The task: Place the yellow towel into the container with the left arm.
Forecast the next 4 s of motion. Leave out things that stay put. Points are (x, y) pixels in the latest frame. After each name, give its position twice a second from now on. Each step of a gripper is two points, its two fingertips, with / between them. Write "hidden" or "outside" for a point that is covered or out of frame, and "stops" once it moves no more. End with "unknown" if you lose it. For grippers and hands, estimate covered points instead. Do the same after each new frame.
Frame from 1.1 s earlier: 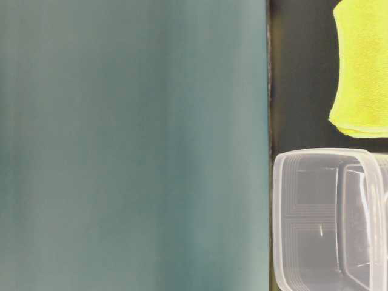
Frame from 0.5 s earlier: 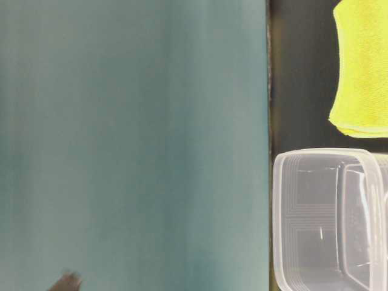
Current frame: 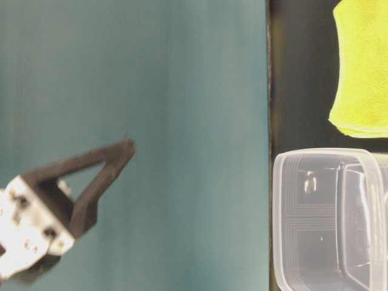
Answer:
yellow towel: (365, 68) (365, 68) (365, 68) (367, 66) (322, 69) (190, 142) (204, 216) (276, 224) (353, 223)
black robot gripper: (132, 145)/(129, 141) (244, 86)/(240, 82) (354, 44)/(351, 38) (387, 52)/(387, 40) (334, 60)/(333, 55) (172, 148)/(167, 143) (188, 221)/(182, 216) (227, 232)/(217, 223) (242, 237)/(227, 219)

